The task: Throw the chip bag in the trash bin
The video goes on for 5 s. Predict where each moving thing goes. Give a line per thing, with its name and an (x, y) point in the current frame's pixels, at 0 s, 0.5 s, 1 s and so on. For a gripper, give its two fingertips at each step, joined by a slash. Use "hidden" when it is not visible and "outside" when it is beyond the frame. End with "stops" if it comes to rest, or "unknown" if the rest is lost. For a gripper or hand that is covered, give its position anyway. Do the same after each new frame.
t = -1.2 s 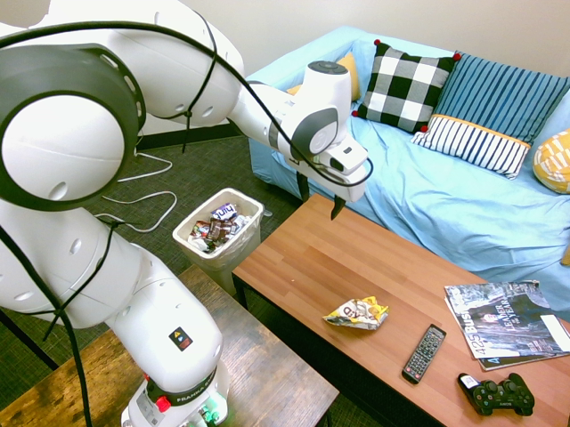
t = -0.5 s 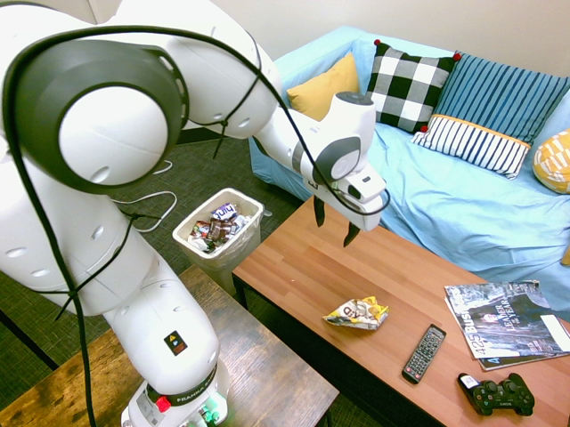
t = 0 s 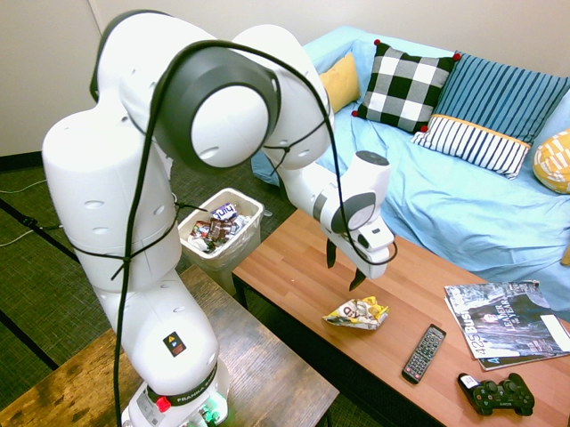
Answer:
yellow and white chip bag: (357, 314) (358, 315) (360, 316) (361, 318) (363, 321) (365, 328) (364, 314) (342, 267) (285, 212) (236, 190) (218, 197)
gripper: (352, 288)/(333, 267) (349, 313)/(333, 291) (355, 323)/(339, 301) (362, 323)/(347, 299) (363, 325)/(353, 309) (363, 322)/(359, 316) (363, 312)/(363, 312) (334, 255)/(334, 255) (262, 199)/(262, 199) (222, 184)/(222, 184) (201, 198)/(201, 198)

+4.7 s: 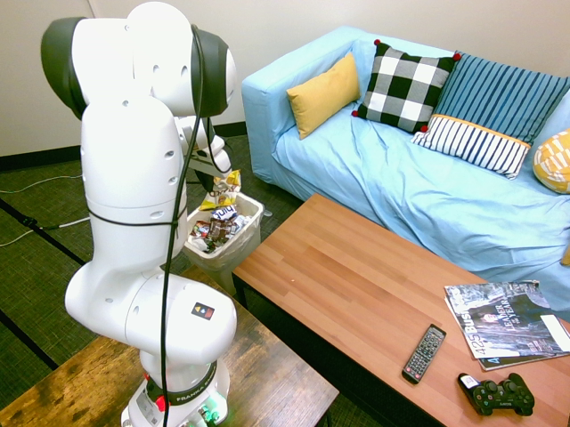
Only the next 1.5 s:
yellow and white chip bag: (222, 191) (215, 203) (213, 206) (204, 232)
gripper: (208, 190)/(208, 190) (203, 201)/(203, 201) (202, 201)/(202, 201) (208, 199)/(202, 198)

